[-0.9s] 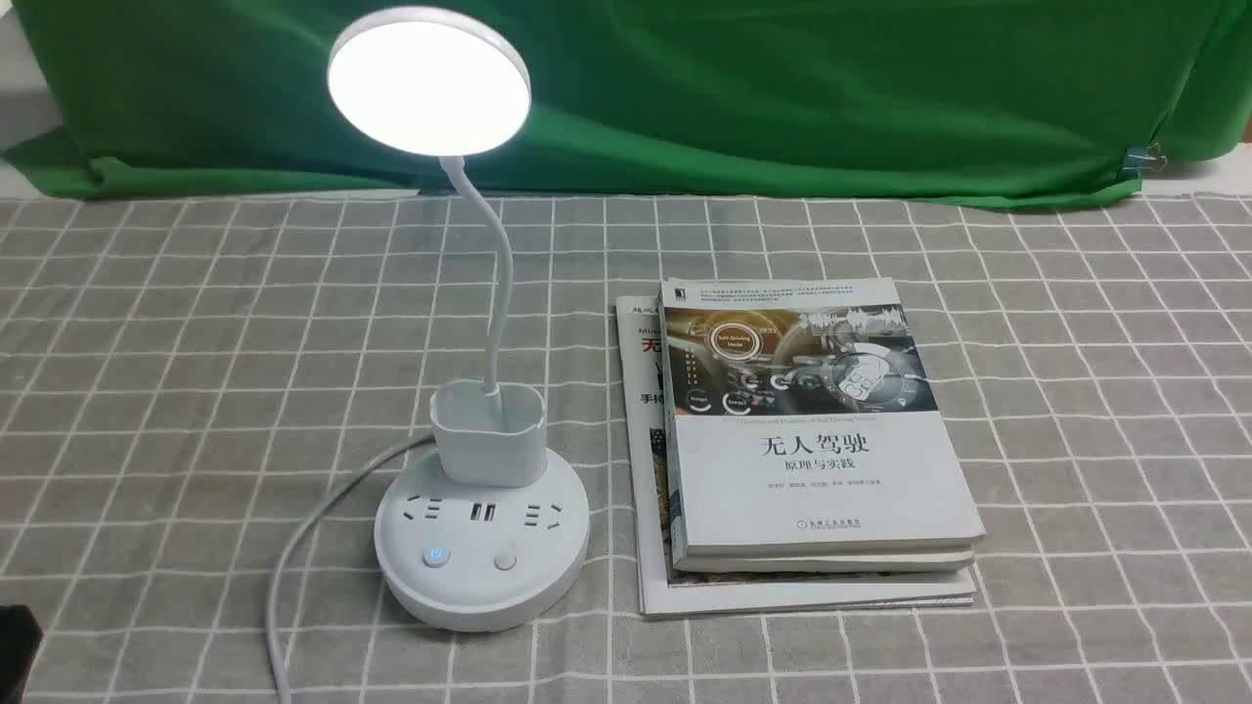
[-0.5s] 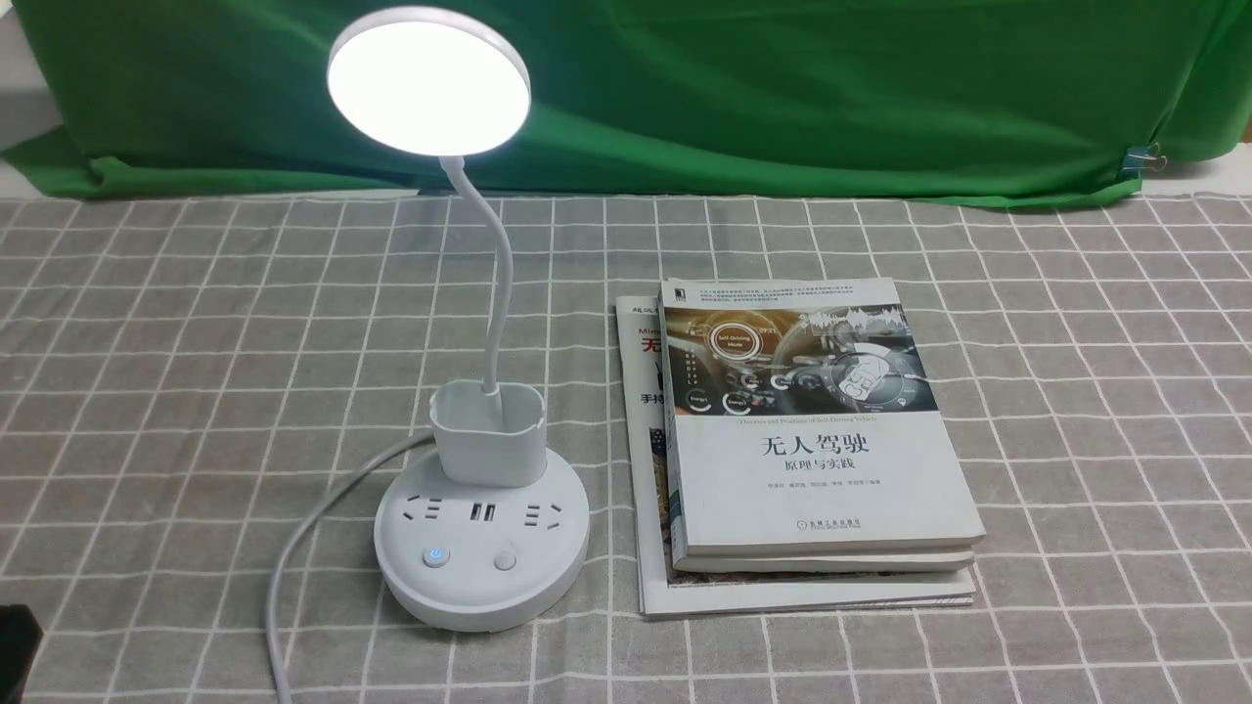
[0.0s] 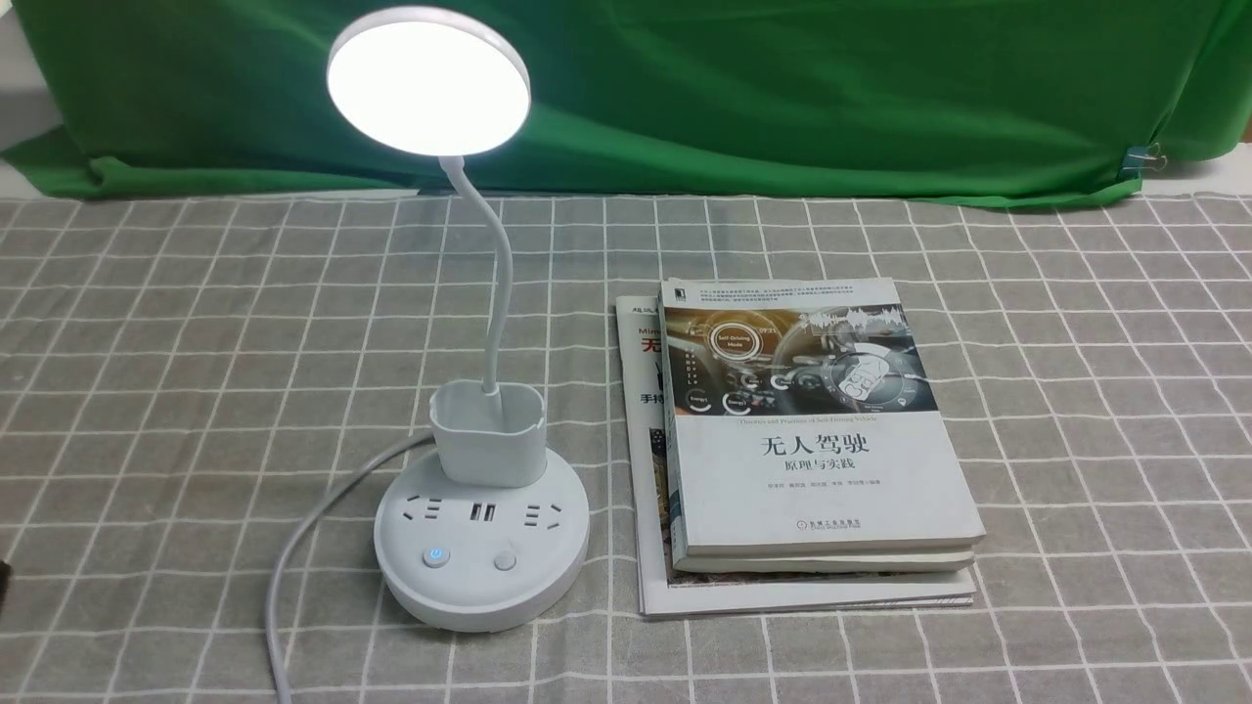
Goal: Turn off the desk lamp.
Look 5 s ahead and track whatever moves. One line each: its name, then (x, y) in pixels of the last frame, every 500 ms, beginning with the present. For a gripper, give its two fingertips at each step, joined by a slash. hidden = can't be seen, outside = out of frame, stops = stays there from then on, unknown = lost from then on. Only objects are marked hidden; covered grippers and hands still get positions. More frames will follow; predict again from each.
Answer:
robot's left gripper: outside outside (15, 458)/(15, 458) (294, 558)/(294, 558) (501, 565)/(501, 566) (517, 563)/(517, 563) (509, 555)/(509, 556) (514, 564)/(514, 564) (519, 514)/(519, 514) (519, 559)/(519, 559) (510, 522)/(510, 522)

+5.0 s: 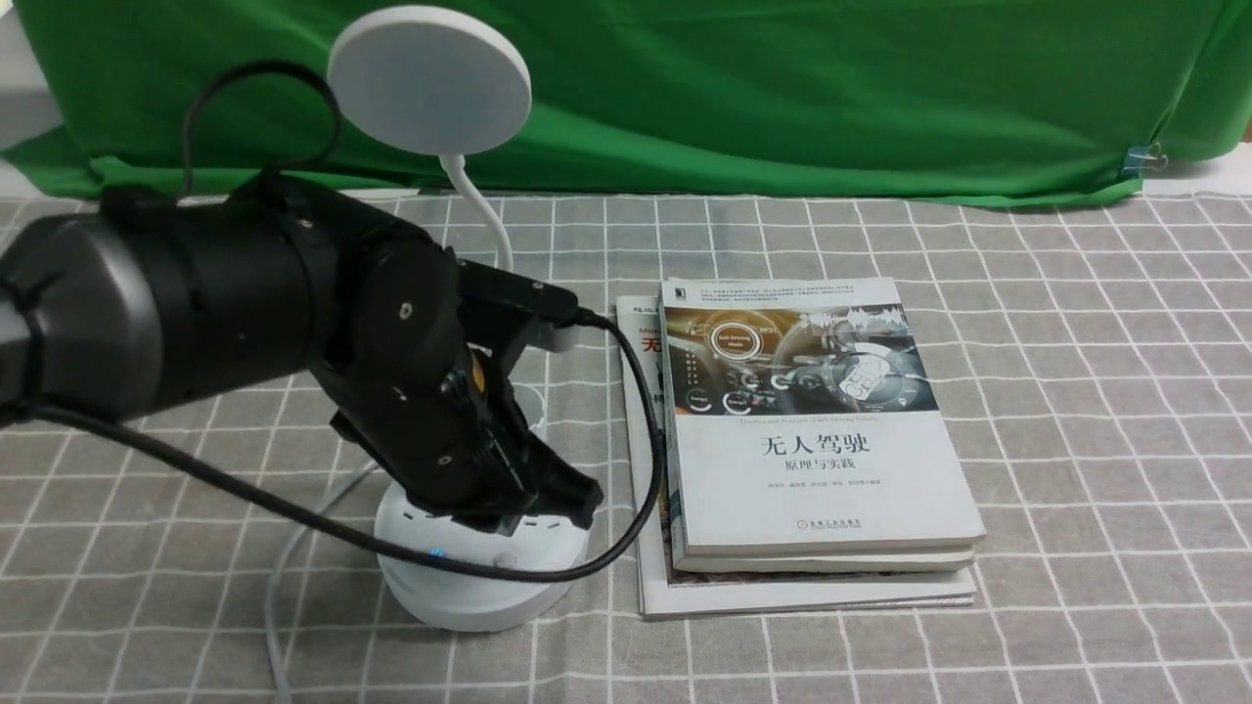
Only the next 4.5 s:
robot's left gripper: (510, 522)/(510, 522) (415, 504)/(415, 504) (348, 536)/(348, 536) (322, 496)/(322, 496) outside outside stops

